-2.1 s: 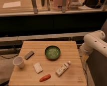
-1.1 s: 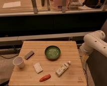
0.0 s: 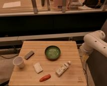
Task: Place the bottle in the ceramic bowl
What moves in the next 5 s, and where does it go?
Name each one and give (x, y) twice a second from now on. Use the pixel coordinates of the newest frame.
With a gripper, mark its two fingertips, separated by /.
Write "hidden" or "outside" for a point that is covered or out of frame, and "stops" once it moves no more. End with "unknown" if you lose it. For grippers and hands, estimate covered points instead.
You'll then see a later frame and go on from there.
robot's right gripper: (82, 62)/(79, 50) (82, 62)/(79, 50) (82, 63)/(78, 51) (77, 64)/(73, 53) (75, 66)/(69, 55) (74, 67)/(67, 57) (72, 70)/(65, 60) (71, 71)/(63, 62) (70, 73)/(62, 63) (69, 73)/(61, 64) (68, 74)/(61, 64)

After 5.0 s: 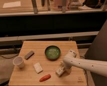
small labeled bottle with white cap: (63, 69) (63, 69) (63, 67) (63, 63) (62, 60) (61, 57) (60, 55) (59, 53) (58, 53) (57, 52) (56, 52)
robot's right gripper: (68, 74)/(61, 64) (66, 72)/(62, 66) (64, 68)/(64, 67) (64, 65)/(64, 64) (63, 61)/(63, 60) (62, 58)/(62, 57) (61, 55)/(60, 55) (60, 54)/(59, 54) (59, 53)/(58, 53) (58, 53)/(57, 52) (57, 53)/(57, 52)

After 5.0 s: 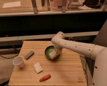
small labeled bottle with white cap: (56, 52) (56, 52) (55, 52) (55, 52) (54, 52) stops
robot's right gripper: (57, 53)/(57, 52) (56, 52)/(56, 52) (56, 52)/(56, 52) (56, 52)/(55, 52) (56, 53)/(54, 51) (56, 53)/(54, 51) (57, 54)/(53, 51) (57, 54)/(53, 50) (57, 54)/(53, 51) (57, 54)/(53, 50) (57, 55)/(52, 50)

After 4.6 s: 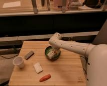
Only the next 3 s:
small labeled bottle with white cap: (54, 52) (54, 51) (53, 51) stops
robot's right gripper: (57, 54)/(53, 50) (57, 54)/(52, 50) (59, 55)/(51, 49) stops

